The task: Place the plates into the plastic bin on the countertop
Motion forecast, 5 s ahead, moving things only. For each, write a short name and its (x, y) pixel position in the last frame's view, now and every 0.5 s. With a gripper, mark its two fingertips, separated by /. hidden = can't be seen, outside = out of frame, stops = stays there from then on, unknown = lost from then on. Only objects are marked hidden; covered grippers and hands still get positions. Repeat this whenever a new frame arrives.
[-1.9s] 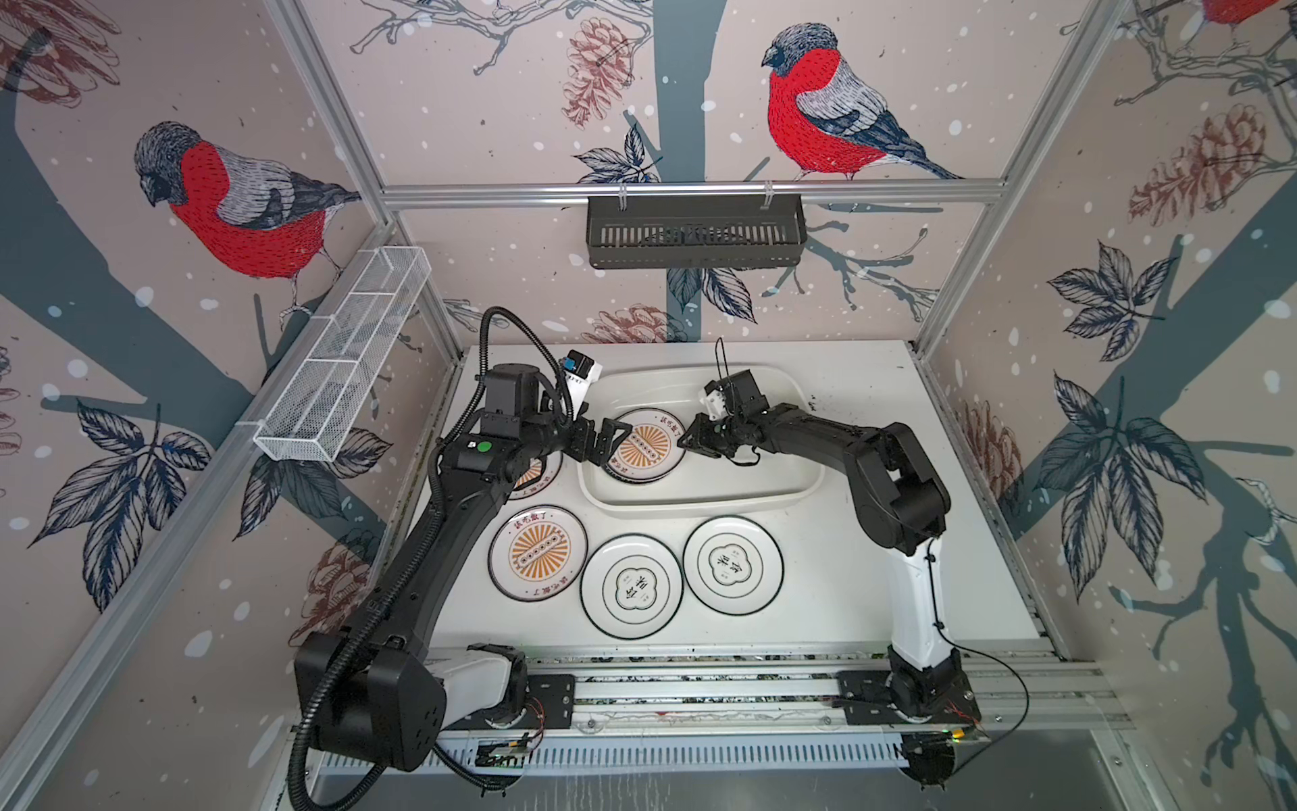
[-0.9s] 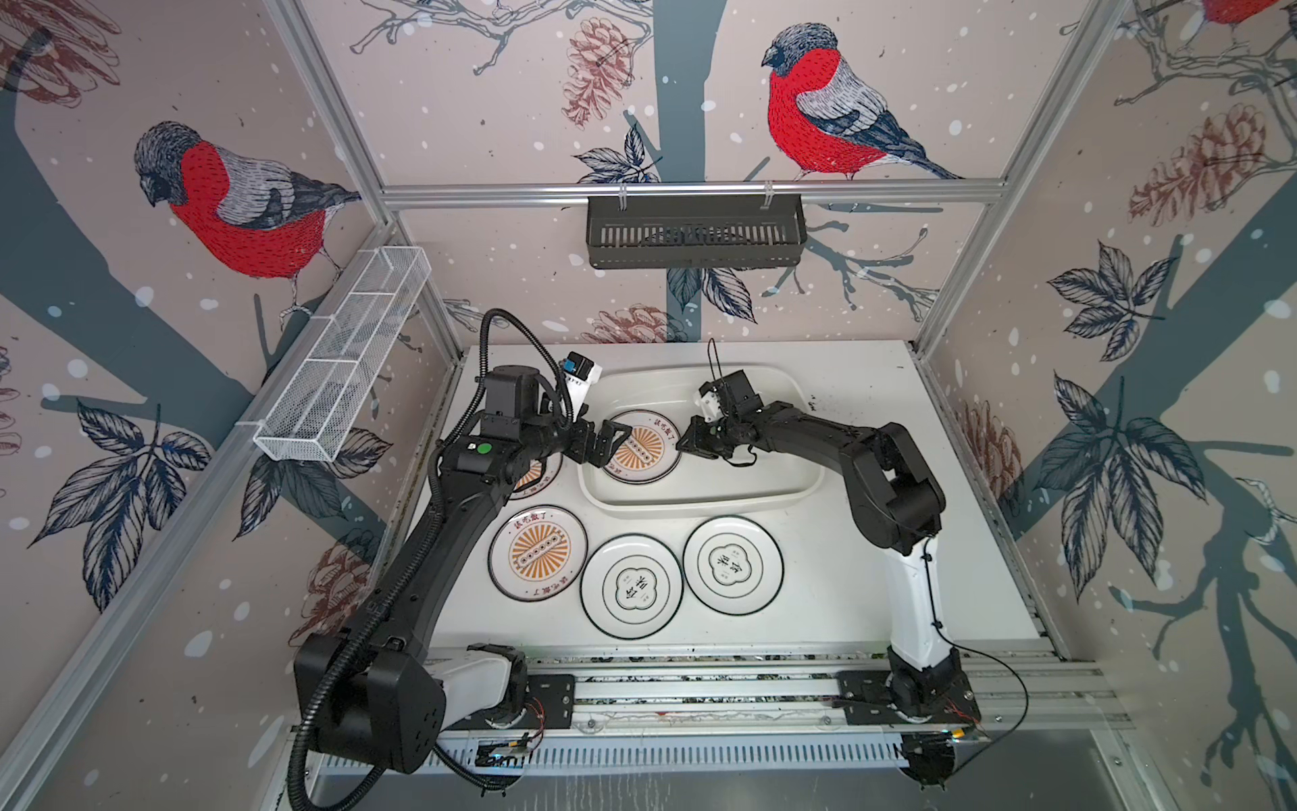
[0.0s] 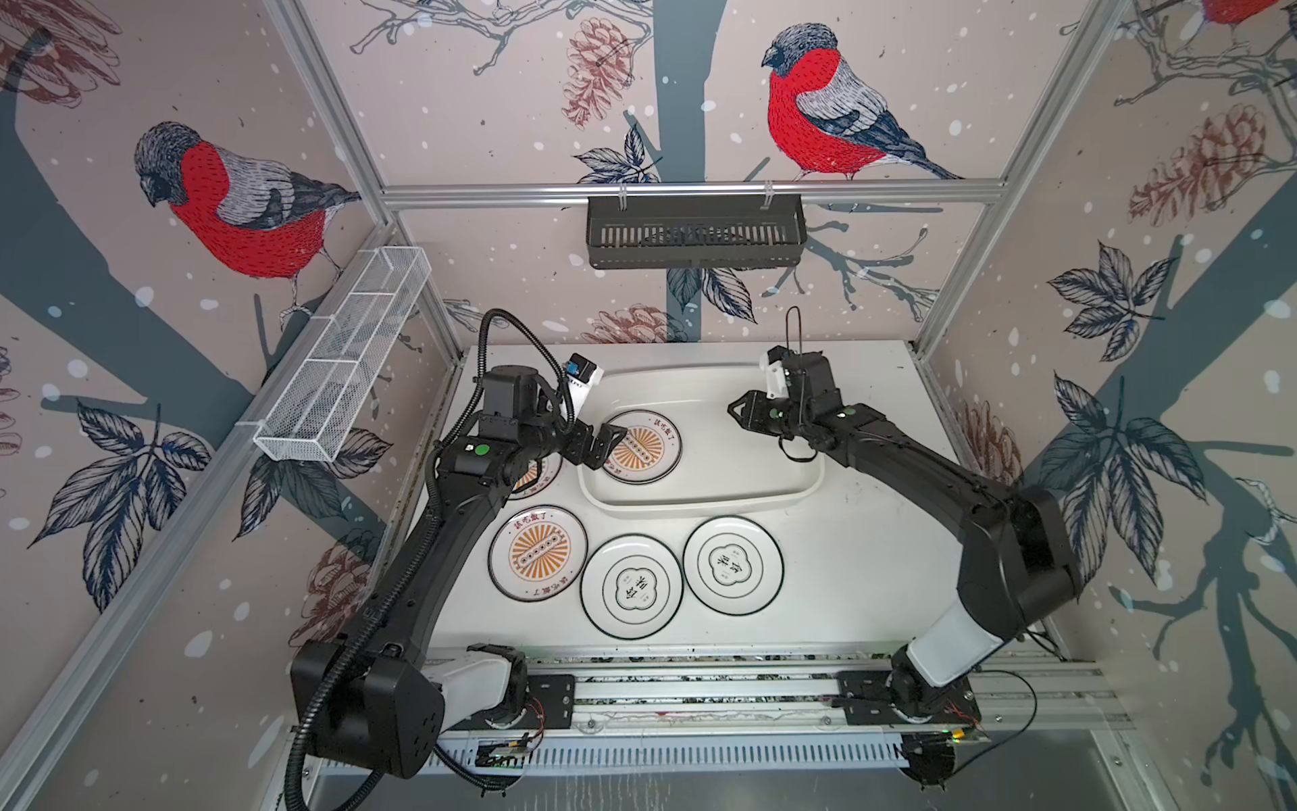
robot's left gripper: (583, 404)/(625, 431) (573, 402)/(617, 431) (567, 419)/(612, 447) (580, 412)/(623, 437) (587, 421)/(628, 447) stops
robot's right gripper: (728, 408)/(739, 411) (779, 433)/(796, 436) (799, 460)/(819, 464) (803, 492)/(821, 495) (788, 539)/(801, 545) (788, 567)/(801, 575) (777, 576)/(789, 584) (773, 571)/(783, 580) (766, 571)/(774, 578) stops

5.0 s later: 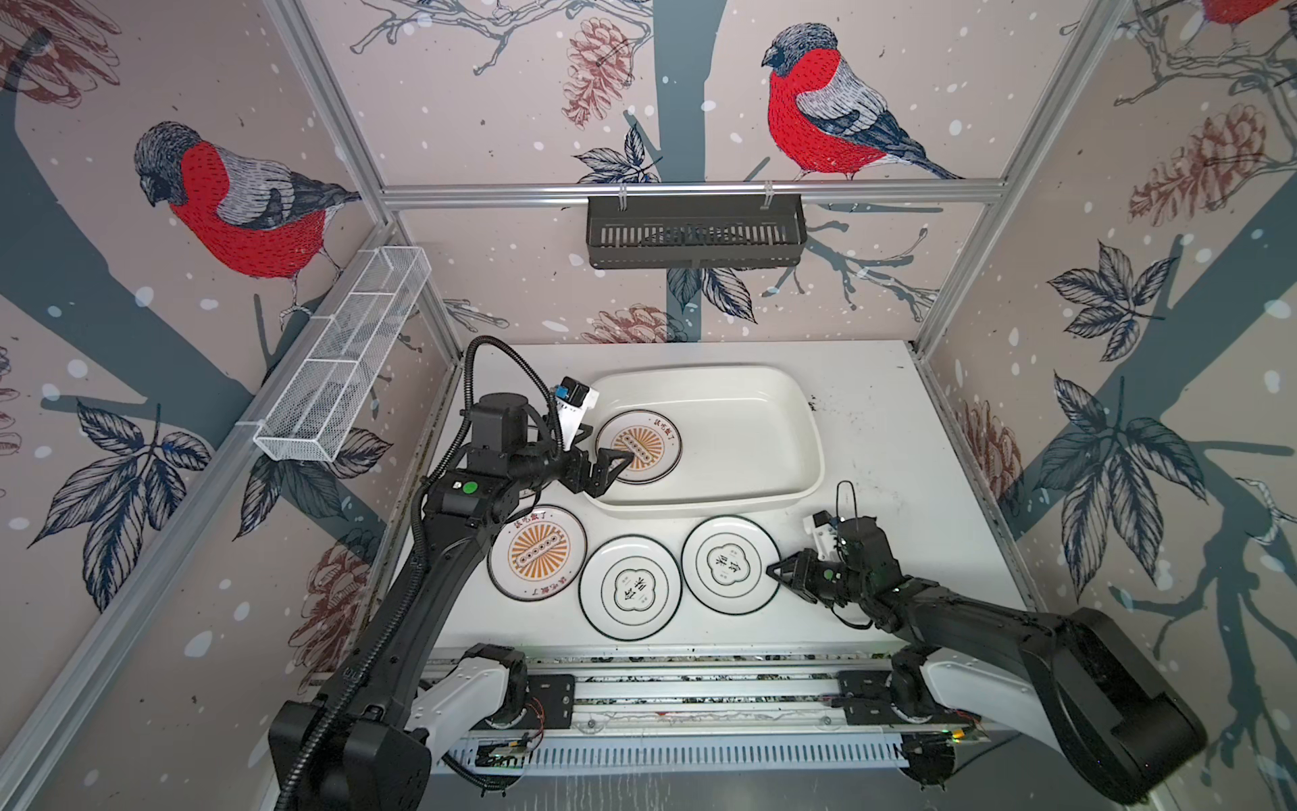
white plate with black rim: (730, 564) (734, 564) (739, 564) (743, 564) (745, 564) (748, 564) (750, 547) (747, 529) (752, 477) (755, 417) (740, 412)
robot's right gripper: (766, 568)/(770, 572) (772, 569)/(773, 571) (778, 567)/(779, 567) (783, 566)/(783, 567) (785, 566)/(786, 566) (788, 561)/(789, 562) (791, 541)/(792, 542) (787, 529)/(788, 530) (792, 476)/(792, 477) (794, 415)/(795, 416) (772, 410)/(773, 410)

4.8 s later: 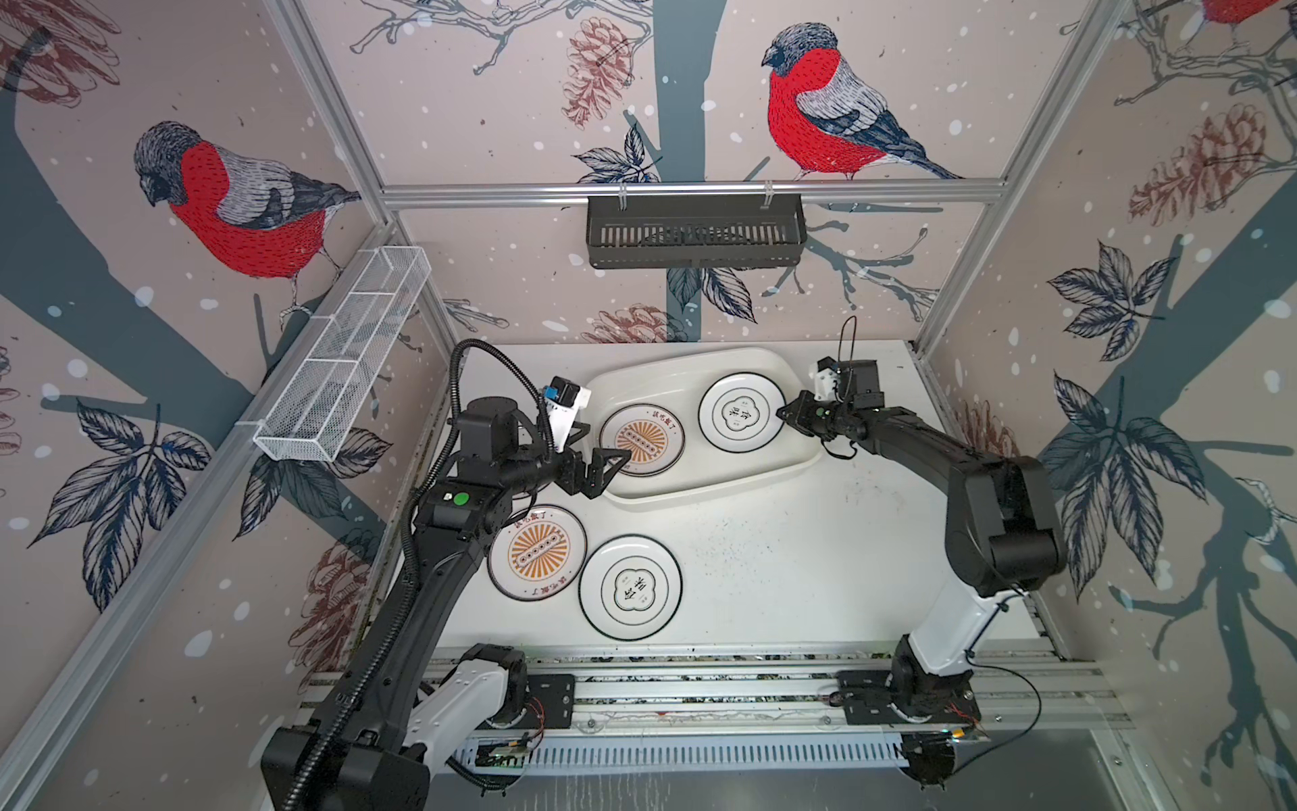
robot's right gripper: (779, 411)/(780, 412) (772, 414)/(773, 415) (770, 412)/(773, 414) (769, 413)/(773, 415) (770, 395)/(775, 398) (767, 441)/(775, 443) (743, 549)/(753, 546) (721, 580)/(731, 578) (694, 590)/(703, 589) (675, 587)/(684, 588) (669, 583)/(677, 583)

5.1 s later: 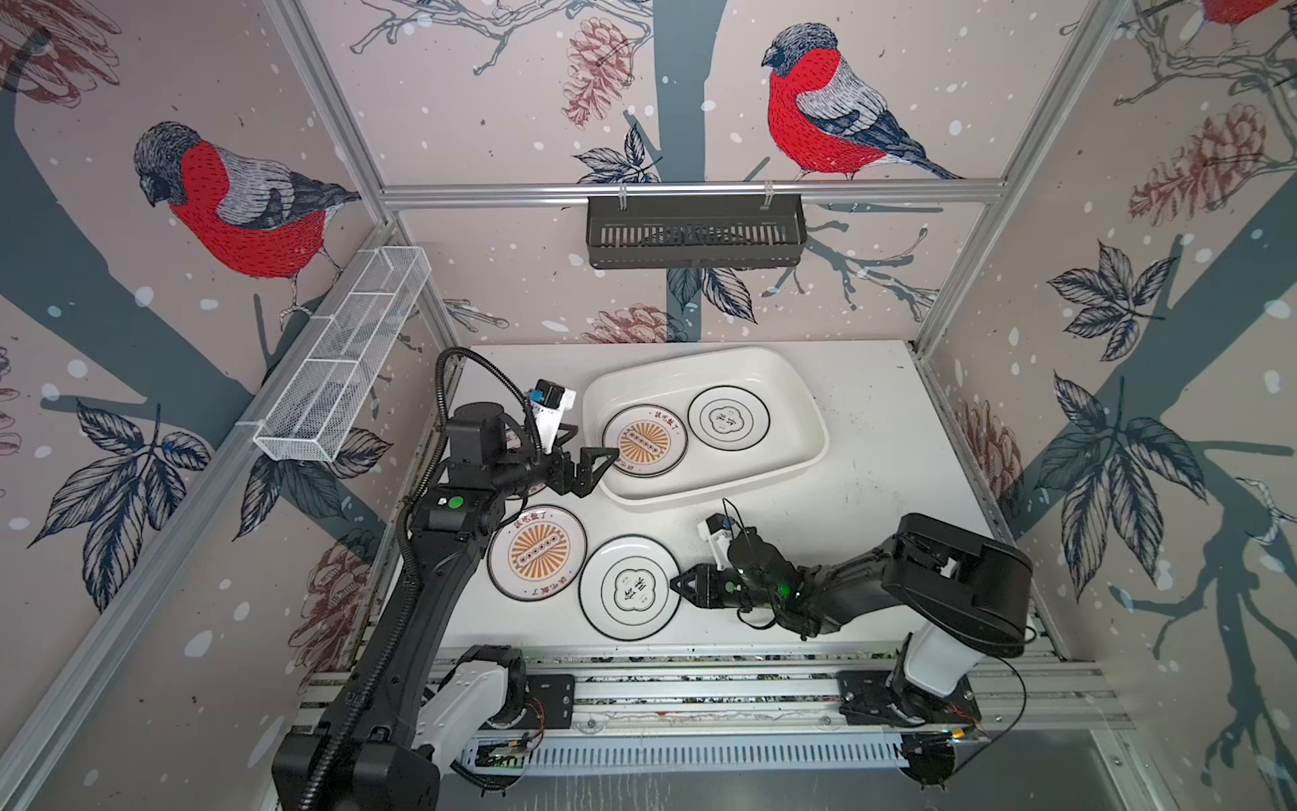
white plate with black rim: (630, 586) (630, 586) (630, 586) (633, 587) (639, 589) (653, 589) (669, 589) (683, 589) (701, 512) (730, 436) (742, 408)
robot's right gripper: (670, 582)/(677, 582) (671, 578)/(677, 579) (669, 575)/(676, 576) (671, 575)/(675, 575) (679, 576)/(680, 576) (692, 574)/(693, 574) (708, 569)/(709, 569) (722, 568)/(723, 568) (748, 502)/(748, 502) (772, 424)/(773, 425) (787, 401)/(788, 402)

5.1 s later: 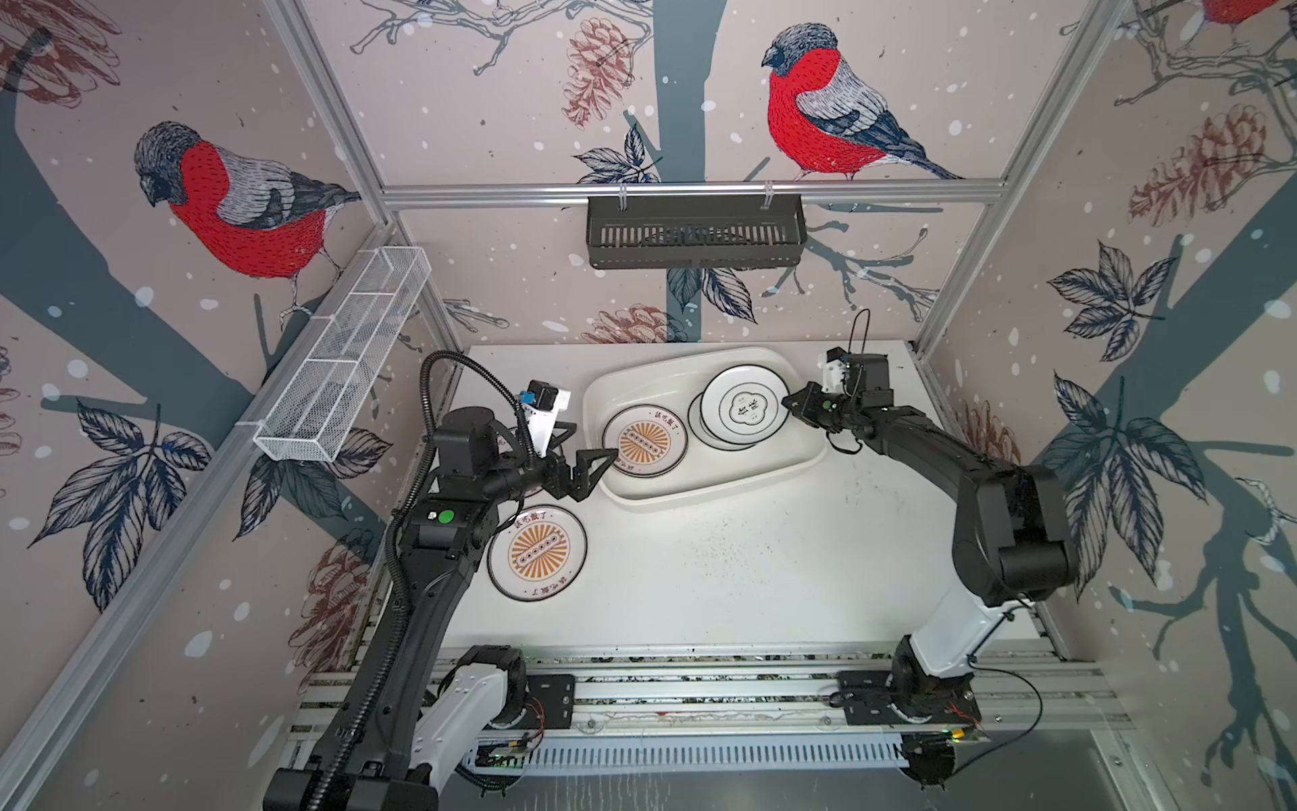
robot's right gripper: (784, 400)/(785, 400) (777, 404)/(778, 404) (773, 404)/(774, 405) (772, 406)/(774, 407) (773, 407)/(776, 409) (773, 410)/(777, 411) (755, 386)/(760, 388) (719, 417)/(725, 418) (705, 439)/(711, 439) (703, 449)/(710, 449) (711, 442)/(719, 443)

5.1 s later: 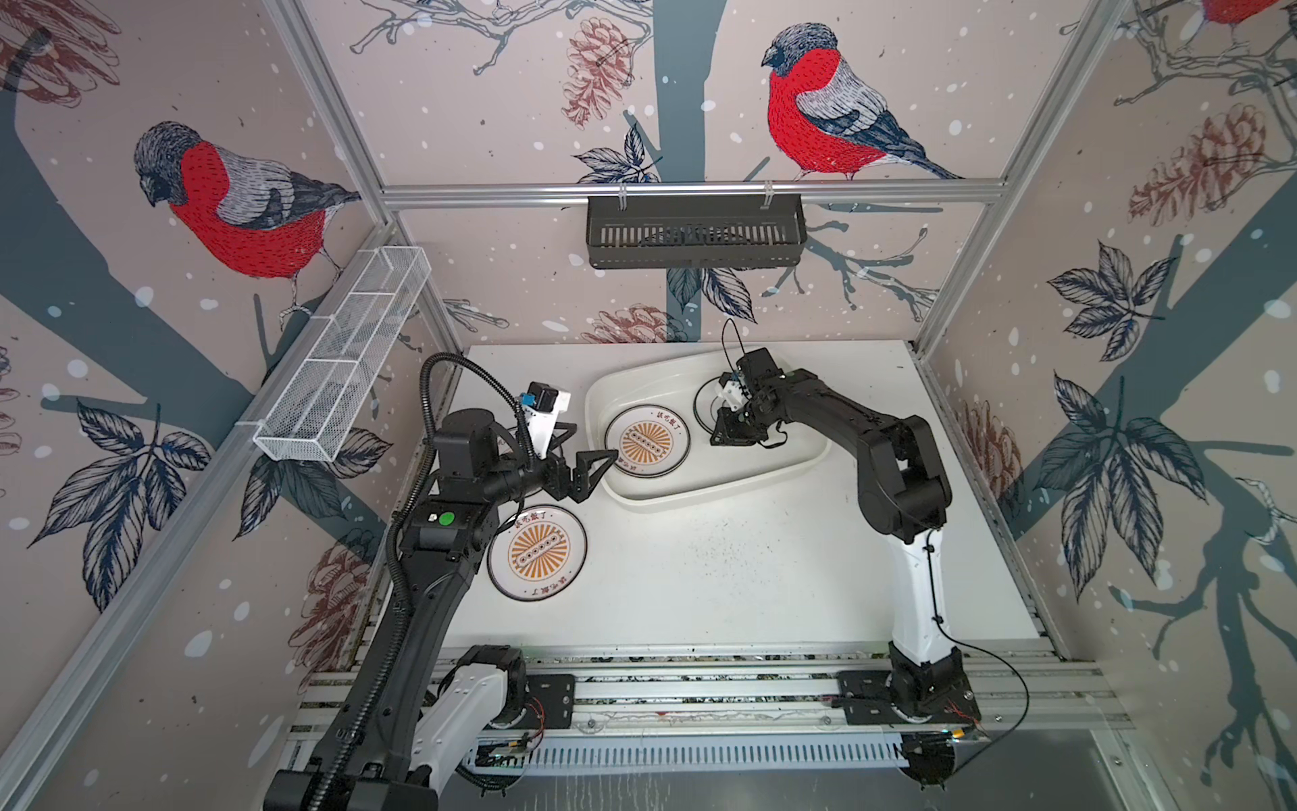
orange sunburst plate: (537, 554) (537, 554) (537, 554) (537, 554) (537, 554) (537, 554) (537, 554) (537, 554) (549, 558) (557, 562) (563, 566)
robot's left gripper: (576, 427)/(616, 453) (550, 415)/(598, 436) (535, 463)/(579, 492) (503, 492)/(549, 511) (495, 509)/(539, 524) (492, 514)/(532, 527) (495, 524)/(531, 535) (504, 525)/(532, 534) (518, 531)/(539, 539) (528, 534)/(545, 543) (539, 538)/(550, 545)
robot's right gripper: (712, 439)/(720, 440) (725, 420)/(734, 421) (737, 465)/(745, 463) (741, 483)/(748, 480) stops

